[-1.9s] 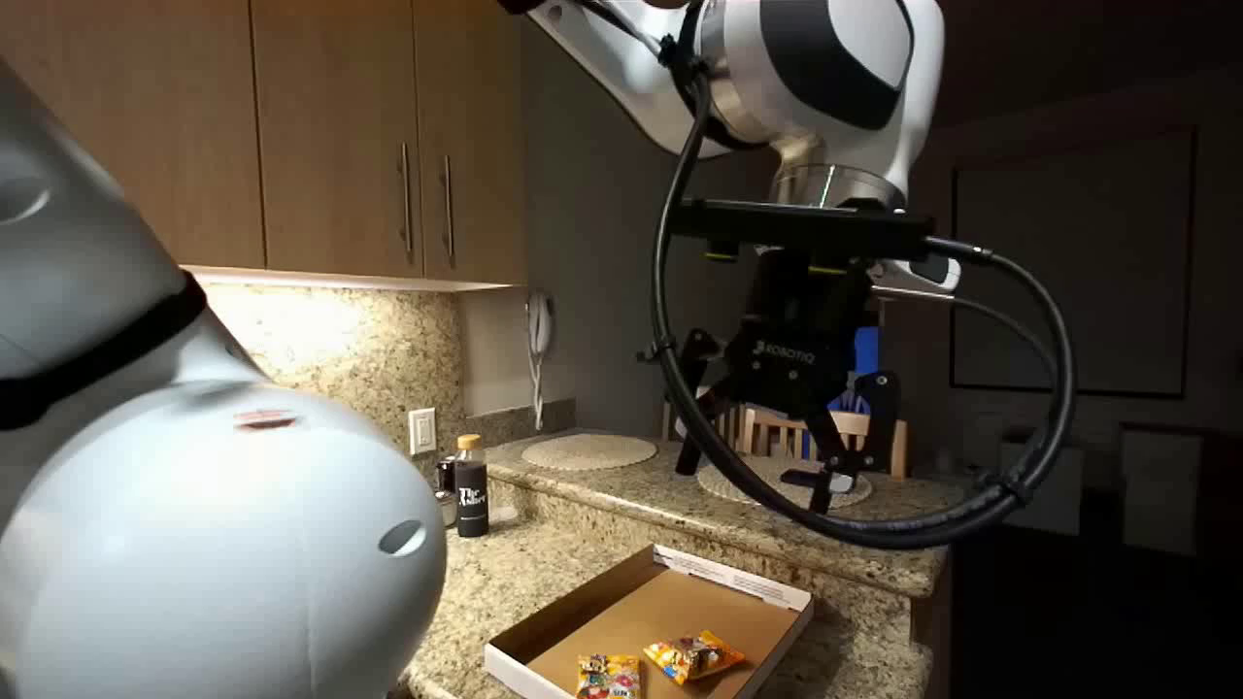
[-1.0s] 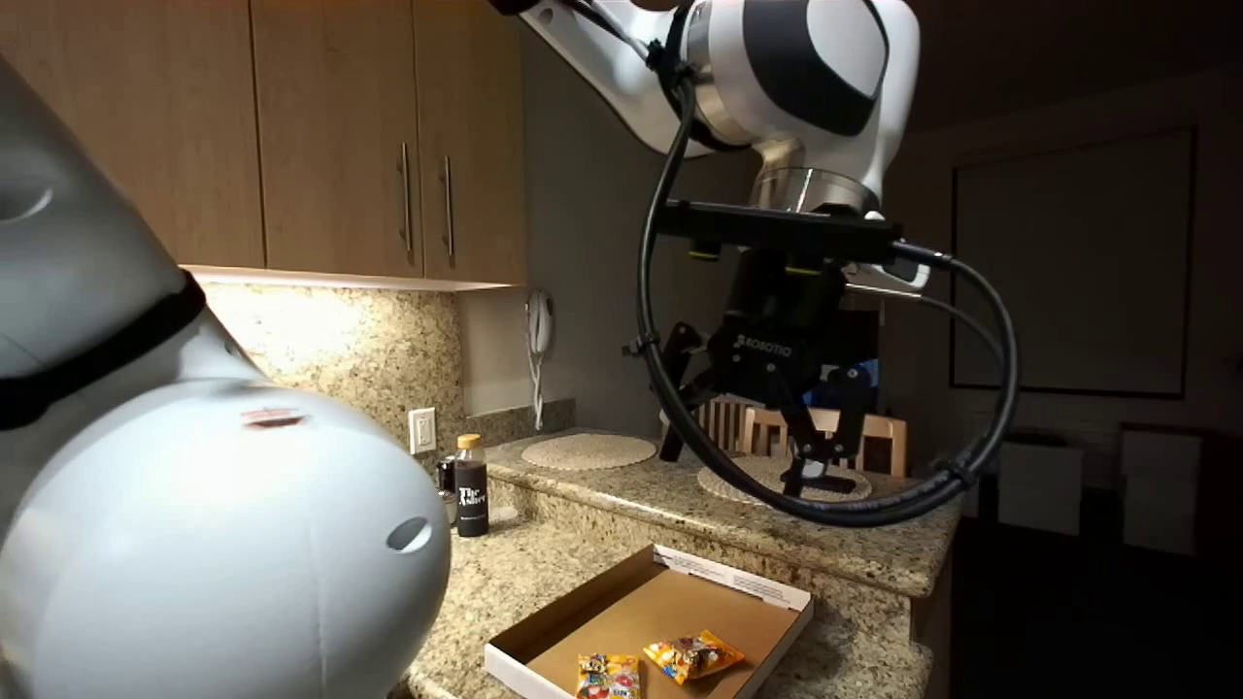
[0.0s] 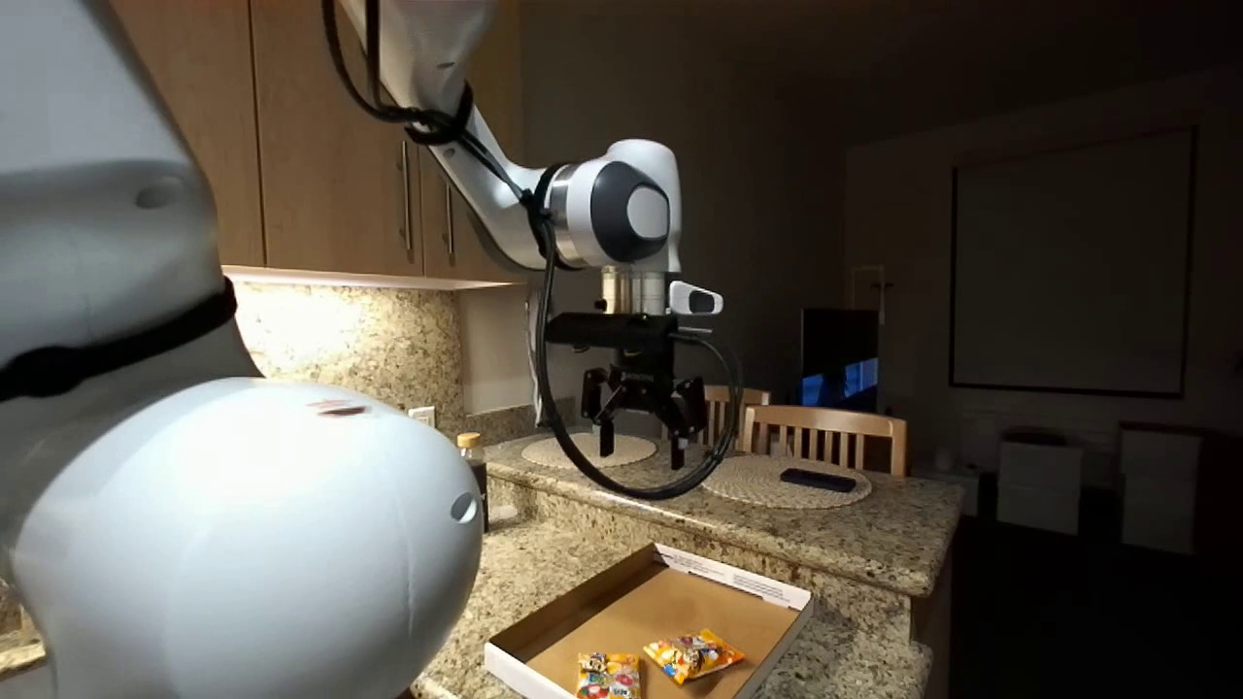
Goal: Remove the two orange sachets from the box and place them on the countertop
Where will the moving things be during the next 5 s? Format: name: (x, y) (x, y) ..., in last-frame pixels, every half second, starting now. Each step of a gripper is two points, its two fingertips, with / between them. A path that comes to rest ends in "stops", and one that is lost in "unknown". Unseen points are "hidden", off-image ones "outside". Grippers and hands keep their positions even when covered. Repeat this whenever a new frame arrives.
gripper: (676, 469)/(612, 457) (666, 495)/(605, 482) (642, 545)/(589, 525) (655, 606)/(606, 582) (667, 631)/(620, 604) (665, 634)/(619, 607) (654, 623)/(608, 596) (667, 651)/(623, 622) (684, 670)/(644, 640) (686, 669)/(654, 645) (666, 658)/(654, 649)

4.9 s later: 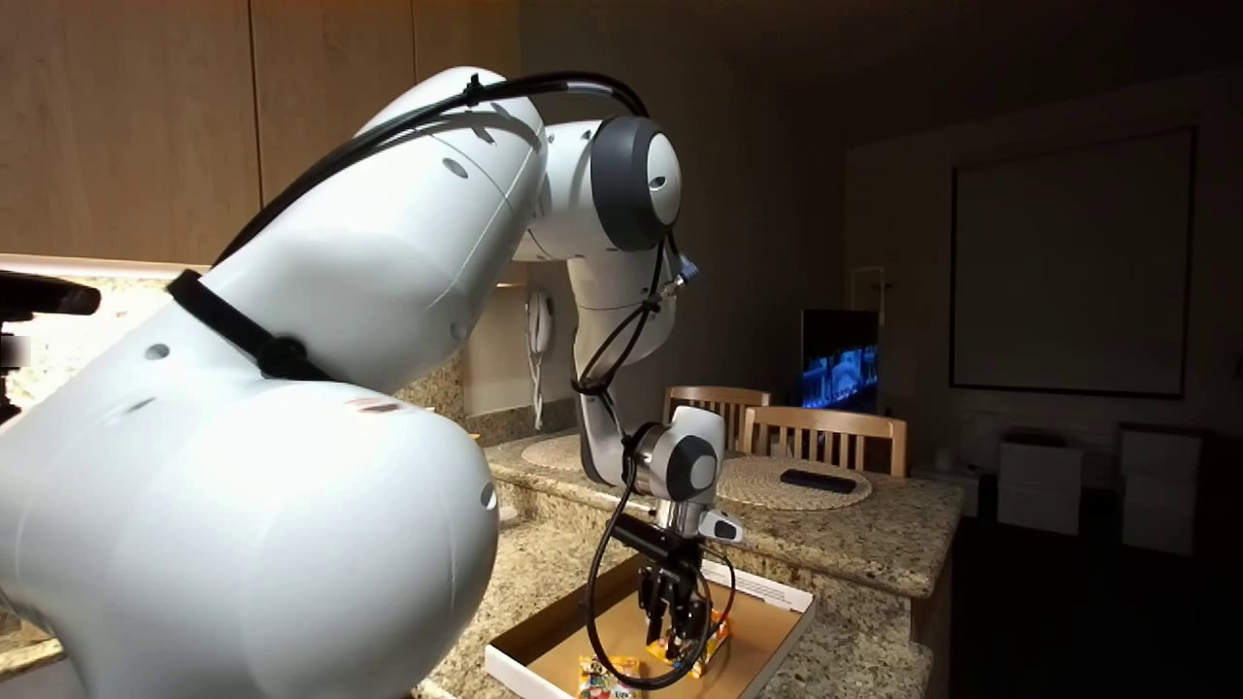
orange candy sachet: (689, 647) (673, 639) (678, 614) (684, 585) (687, 543) (665, 525) (630, 525) (592, 528) (570, 530) (556, 527) (547, 532)
gripper: (672, 659)/(654, 646) (655, 656)/(651, 654) (656, 648)/(653, 646) (667, 605)/(663, 603) (677, 561)/(673, 559) (655, 545)/(651, 544) (607, 538)/(603, 538) (580, 544)/(576, 545) (566, 547)/(562, 548) (551, 542)/(547, 543) (548, 541)/(544, 542)

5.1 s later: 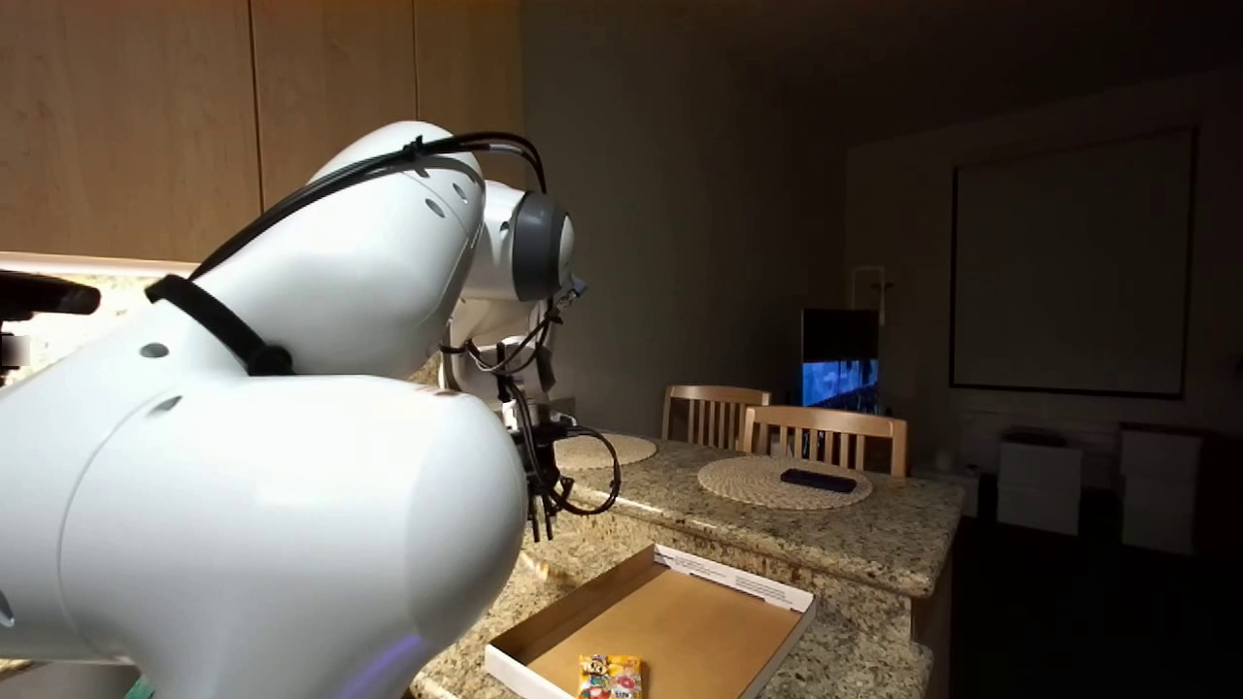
orange candy sachet: (546, 534) (540, 581) stops
gripper: (551, 540)/(541, 542) (564, 534)/(529, 541) (573, 526)/(524, 536) (600, 522)/(553, 531) (652, 525)/(603, 526) (667, 566)/(623, 547) (662, 618)/(617, 591) (641, 656)/(586, 635) (628, 661)/(567, 653) (626, 660)/(562, 661) (622, 649)/(564, 656)

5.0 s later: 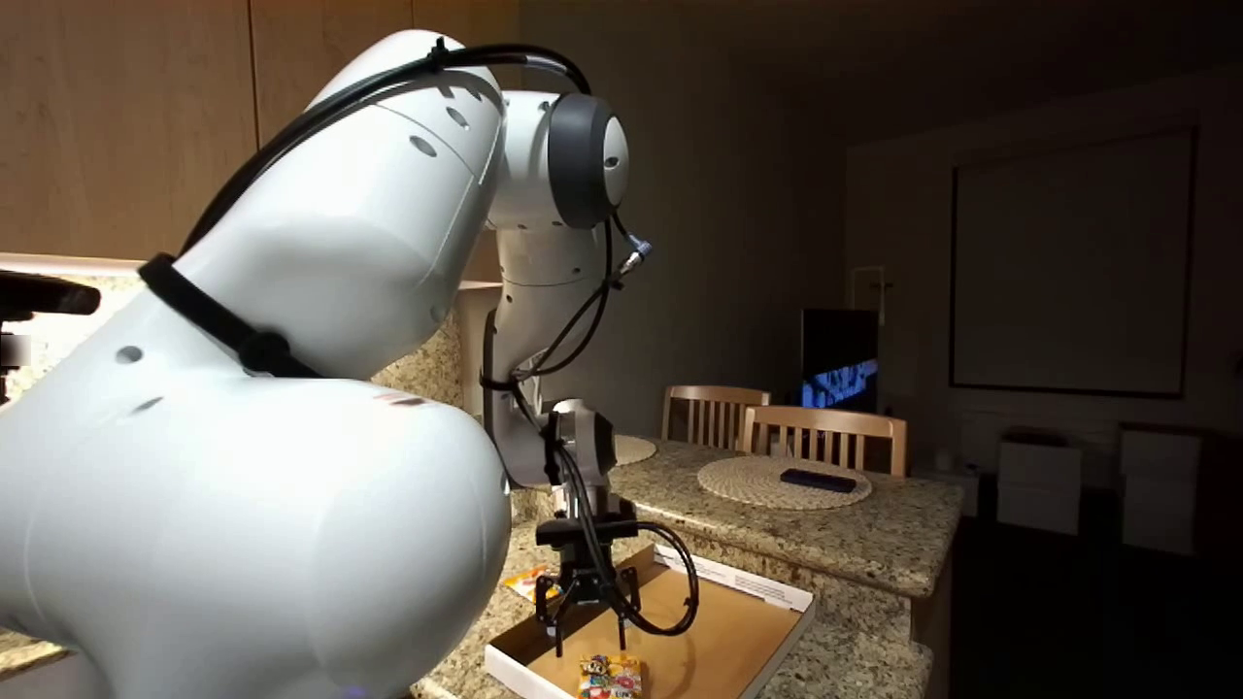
gripper: (622, 649)/(564, 656) (618, 659)/(572, 665) (604, 664)/(582, 667) (597, 665)/(594, 666) (610, 642)/(605, 642) (628, 595)/(622, 595) (634, 634)/(597, 635) (636, 656)/(573, 657) (637, 665)/(579, 665) (633, 669)/(604, 669) (621, 666)/(618, 666)

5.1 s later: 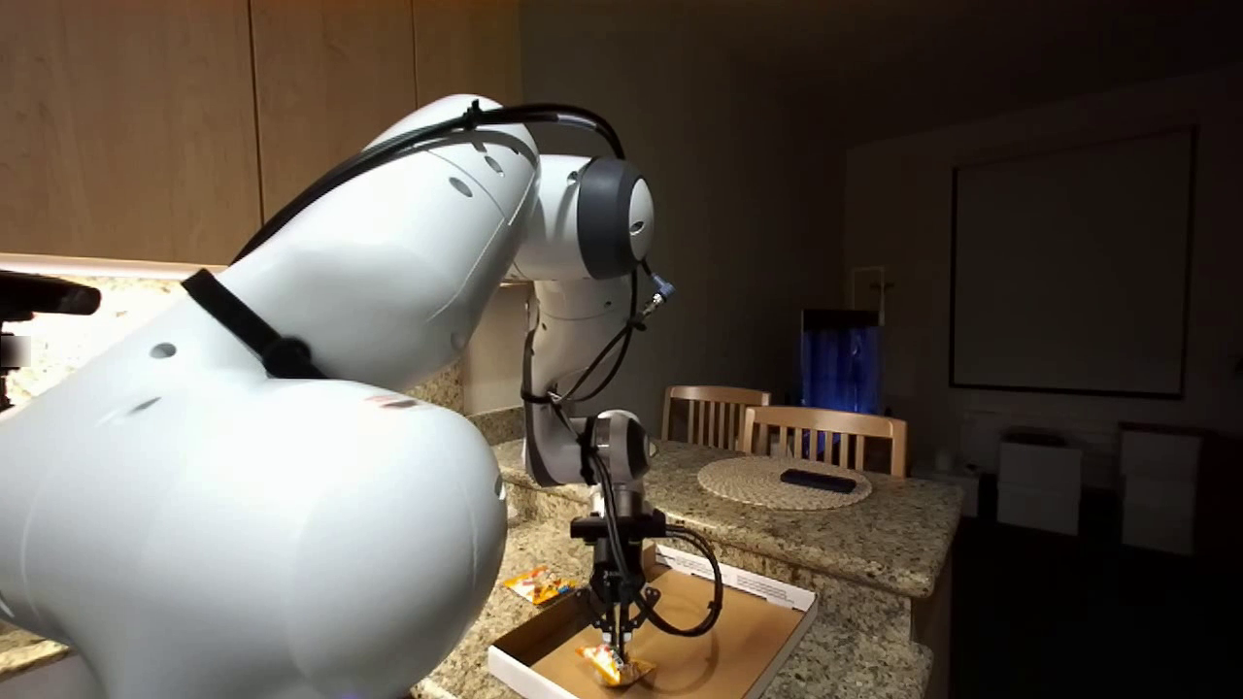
orange candy sachet: (616, 666) (608, 626) (594, 570) (554, 544) (529, 541) (513, 573) stops
gripper: (621, 663)/(617, 663) (616, 613)/(611, 613) (610, 551)/(606, 551) (555, 530)/(553, 530) (538, 513)/(527, 512) (577, 499)/(543, 497) (665, 508)/(618, 509) (698, 534)/(646, 544) (707, 535)/(643, 538) (707, 554)/(638, 547) (704, 553)/(636, 546)

